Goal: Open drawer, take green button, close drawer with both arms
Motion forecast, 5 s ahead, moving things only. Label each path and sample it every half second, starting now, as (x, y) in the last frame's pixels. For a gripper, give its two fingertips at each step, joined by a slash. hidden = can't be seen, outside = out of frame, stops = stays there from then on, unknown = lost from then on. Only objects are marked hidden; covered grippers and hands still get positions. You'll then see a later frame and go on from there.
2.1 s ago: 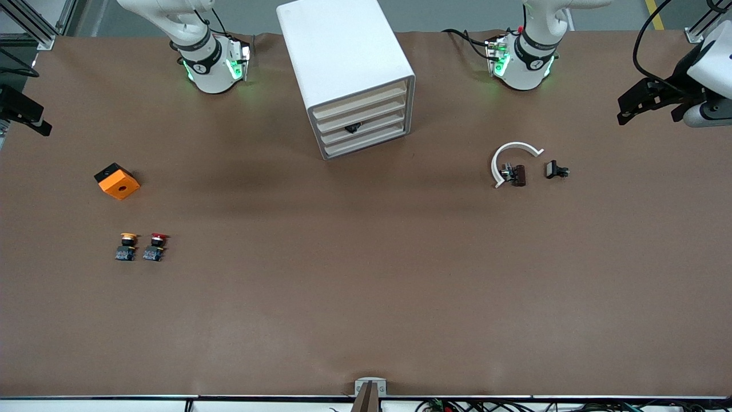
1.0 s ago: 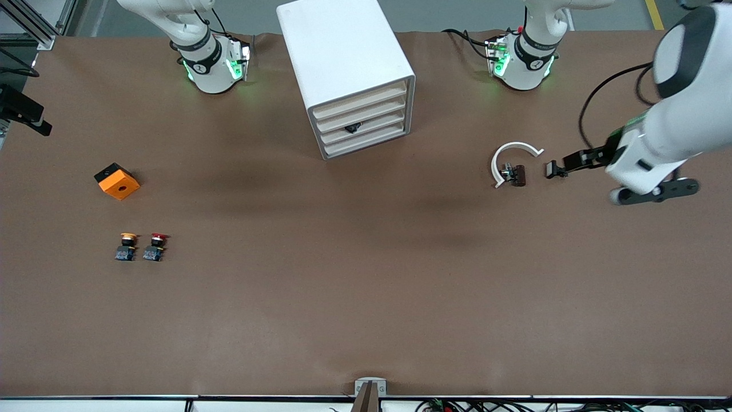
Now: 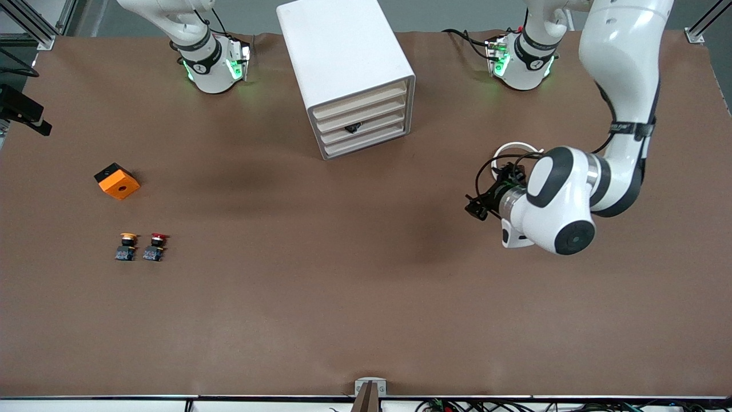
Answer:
robot's left gripper: (469, 196)/(493, 171) (436, 196)/(450, 167) (394, 169)/(403, 143) (383, 154)/(384, 131) (375, 146)/(375, 125) (373, 136)/(372, 119) (372, 129)/(372, 117) stops

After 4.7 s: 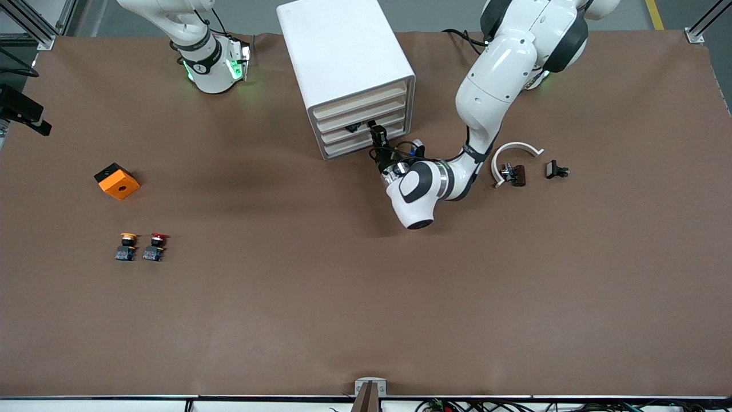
white drawer: (351, 94) (352, 97) (356, 108) (359, 118) (362, 126) stops
green push button: (355, 124) (357, 127) (361, 138) (365, 148) (368, 156) stops
robot's left gripper: (370, 124)/(370, 121) (371, 128)/(371, 125) (375, 145)/(375, 142) (377, 154)/(377, 151) (381, 166)/(380, 162) (384, 191)/(383, 172) (408, 223)/(409, 195) (458, 244)/(460, 208) (496, 243)/(514, 210) (520, 236)/(549, 211) (524, 232)/(553, 209)
robot's right gripper: outside/(48, 132) outside/(48, 131) outside/(50, 134) (26, 163)/(73, 163) (36, 173)/(80, 174) (35, 173)/(78, 175) (46, 169)/(87, 178) (138, 163)/(173, 181) (261, 152)/(290, 174) (316, 153)/(341, 173) (339, 155)/(363, 174)

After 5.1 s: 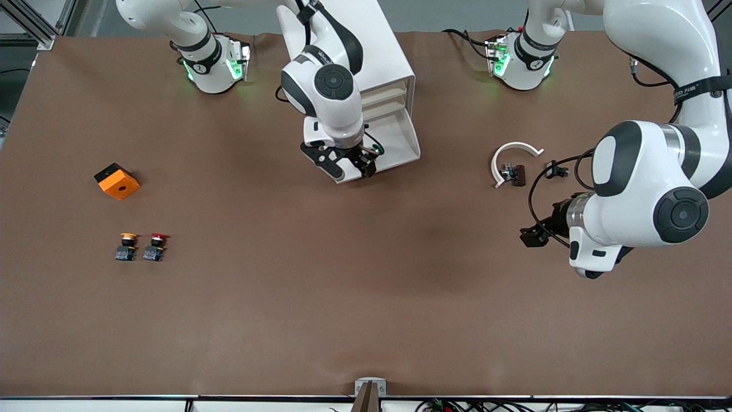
robot's right gripper: (340, 155)/(364, 174) (346, 157)/(371, 173) (348, 158)/(373, 173) (350, 158)/(375, 173) (352, 160)/(374, 173) (356, 162)/(375, 173) (358, 163)/(375, 173) (361, 165)/(372, 171) stops

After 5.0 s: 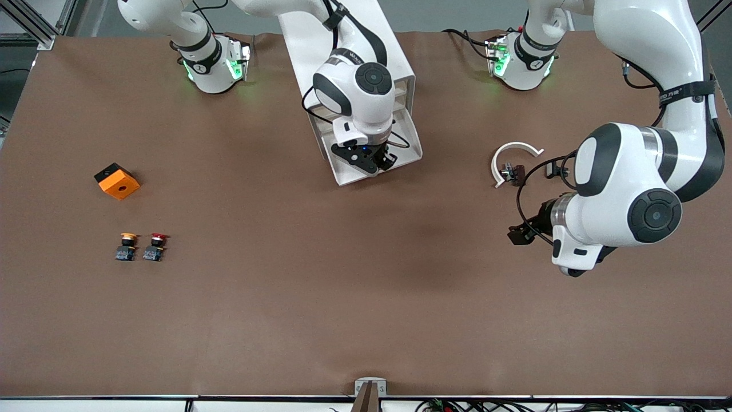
white drawer: (364, 130) (364, 130) (364, 130) (364, 130) (364, 130) (364, 130) (364, 130) (364, 130) (363, 127) (357, 112) (353, 100)
green push button: (380, 158) (339, 186) (271, 216) (214, 238) (200, 245) (191, 246) (182, 251) (182, 252) (184, 252) (187, 250) (190, 250)
robot's left gripper: (513, 230)/(542, 208) (513, 231)/(542, 209) (513, 231)/(543, 209) (512, 231)/(542, 209) (482, 229)/(512, 210) (456, 227)/(486, 214) (417, 202)/(448, 195) (390, 199)/(419, 193) (380, 185)/(408, 179) (368, 167)/(396, 161) (359, 150)/(387, 144)
robot's right gripper: (365, 163)/(377, 169) (339, 184)/(352, 191) (257, 229)/(272, 233) (196, 255)/(211, 258) (190, 257)/(203, 260) (182, 256)/(195, 259) (172, 262)/(184, 264) (171, 264)/(183, 266) (173, 263)/(185, 264) (175, 261)/(188, 263) (181, 259)/(193, 261)

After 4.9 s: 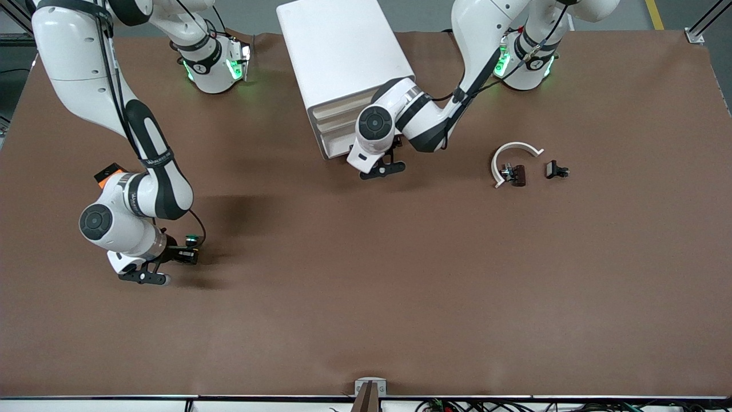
robot's left gripper: (361, 153)/(388, 146) (356, 143)/(383, 136) (354, 142)/(381, 134) (368, 185)/(396, 172) (431, 224)/(460, 208) (504, 230)/(538, 213) (558, 210)/(598, 196) (598, 185)/(645, 177) (611, 160)/(660, 153) (611, 133)/(660, 128) (602, 132)/(651, 127)
robot's right gripper: (180, 259)/(193, 261) (181, 259)/(193, 261) (178, 260)/(191, 261) (176, 260)/(189, 261) (170, 258)/(183, 260) (169, 258)/(181, 260) (171, 259)/(183, 261) (167, 258)/(188, 261) (156, 258)/(185, 262) (118, 235)/(152, 236) (61, 193)/(102, 195)

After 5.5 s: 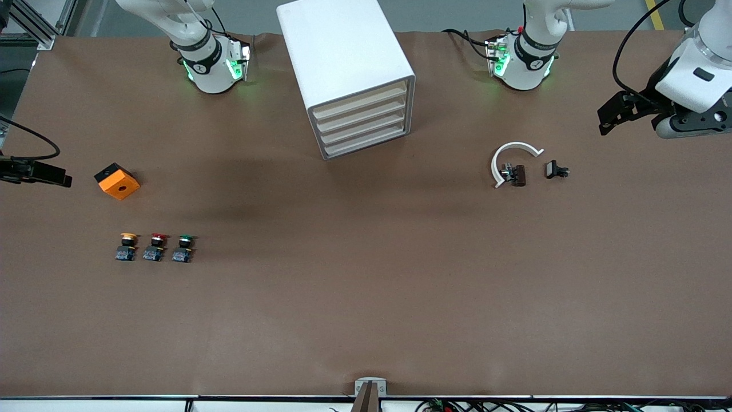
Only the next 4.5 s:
robot's left gripper: (602, 132)/(650, 127) (602, 135)/(650, 131) (603, 140)/(651, 135) (605, 142)/(653, 137) (597, 146)/(644, 142) (595, 143)/(643, 140) (605, 145)/(652, 140) (606, 146)/(654, 142) (604, 148)/(651, 143) (601, 143)/(648, 141)
robot's right gripper: (23, 179)/(69, 182) (26, 169)/(71, 174) outside/(43, 145) outside/(46, 147) outside/(40, 132) outside/(46, 125) (2, 120)/(51, 122) outside/(48, 118) outside/(44, 116) outside/(50, 112)

